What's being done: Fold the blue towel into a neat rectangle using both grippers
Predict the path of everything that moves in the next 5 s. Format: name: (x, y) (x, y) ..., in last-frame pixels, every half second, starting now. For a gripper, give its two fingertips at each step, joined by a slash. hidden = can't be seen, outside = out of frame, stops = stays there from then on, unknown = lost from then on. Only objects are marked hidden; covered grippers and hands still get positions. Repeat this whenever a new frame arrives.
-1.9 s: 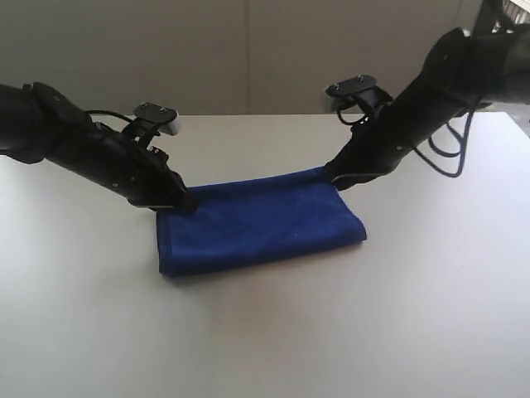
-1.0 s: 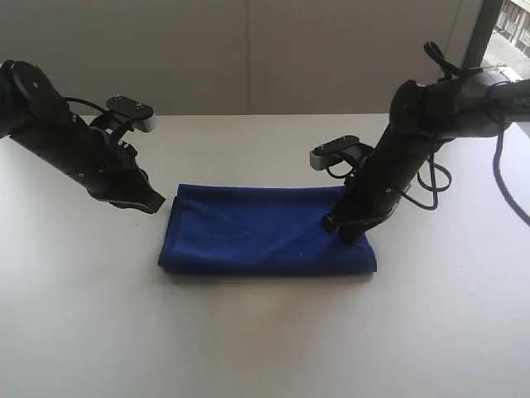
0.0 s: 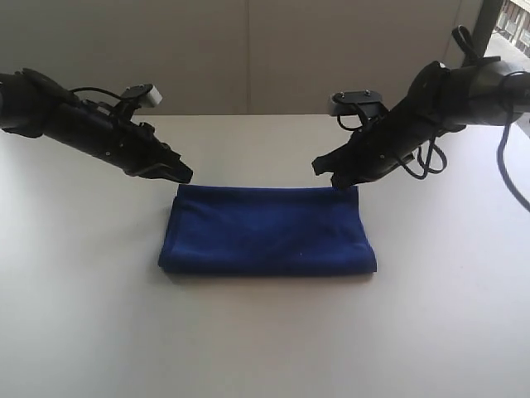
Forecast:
robot's left gripper: (191, 179)/(192, 179) (192, 193)/(194, 193) (187, 193)/(189, 194) (187, 194)/(189, 194) (210, 185)/(212, 185) (204, 199)/(205, 200) (203, 184)/(205, 185) (202, 203)/(204, 203) (186, 254)/(188, 254) (181, 253)/(183, 253) (163, 153)/(165, 153)
robot's right gripper: (333, 187)/(333, 187) (337, 196)/(337, 196) (340, 202)/(340, 202) (344, 202)/(344, 202) (343, 201)/(344, 201) (343, 201)/(344, 201) (347, 191)/(347, 191) (355, 198)/(355, 198) (350, 252)/(351, 252) (351, 258)/(351, 258) (366, 161)/(366, 161)

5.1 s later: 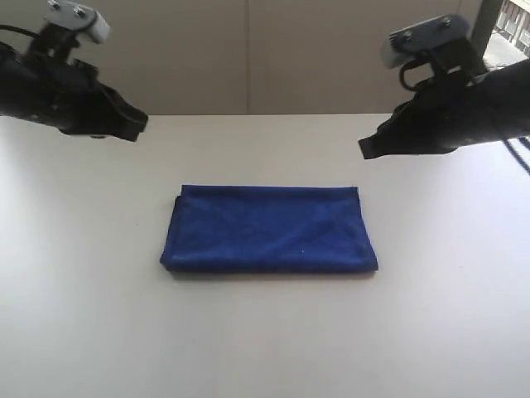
robot's left gripper: (143, 123)/(145, 123) outside outside outside outside outside outside outside stops
robot's right gripper: (382, 136)/(382, 136) (502, 221)/(502, 221) (514, 235)/(515, 235) (514, 235)/(515, 235) (514, 235)/(515, 235) (515, 233)/(516, 233) (516, 233)/(516, 233) (516, 233)/(516, 233) (516, 233)/(516, 233) outside outside

